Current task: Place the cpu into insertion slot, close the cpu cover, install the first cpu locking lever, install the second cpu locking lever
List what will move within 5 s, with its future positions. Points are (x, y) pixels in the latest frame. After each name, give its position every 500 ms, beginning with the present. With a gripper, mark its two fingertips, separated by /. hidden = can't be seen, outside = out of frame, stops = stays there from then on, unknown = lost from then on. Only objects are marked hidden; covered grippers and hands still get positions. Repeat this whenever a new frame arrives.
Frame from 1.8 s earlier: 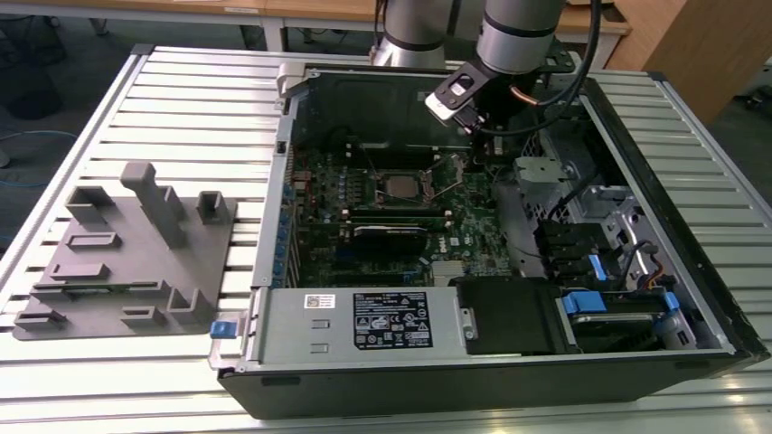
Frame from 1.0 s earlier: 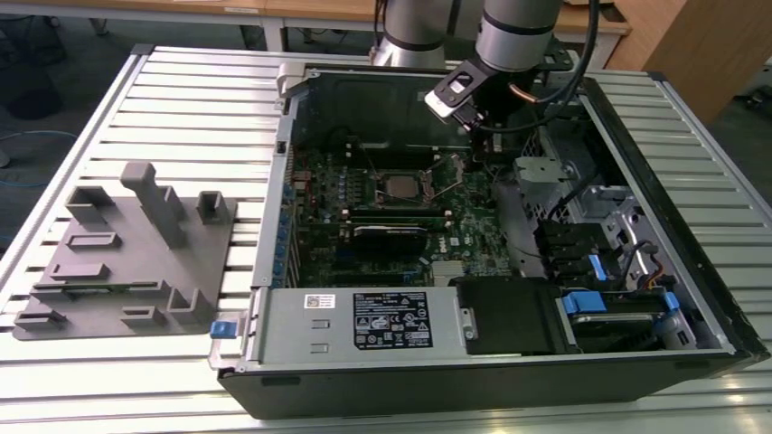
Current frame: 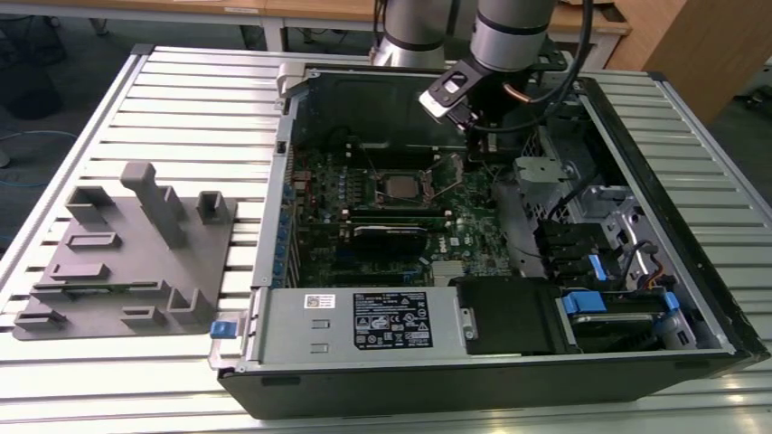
metal cpu locking lever: (454, 181) (449, 178) (443, 176) (434, 174) (430, 174) (426, 174) (425, 174) (425, 174) (423, 174) stops
gripper: (469, 177)/(469, 177) (462, 177)/(462, 177) (453, 177)/(453, 177) (445, 177)/(445, 177) (436, 177)/(436, 177) (435, 177)/(435, 177) (434, 177)/(434, 177) (431, 177)/(431, 177) (431, 177)/(431, 177) (427, 178)/(427, 177) (420, 178)/(420, 178)

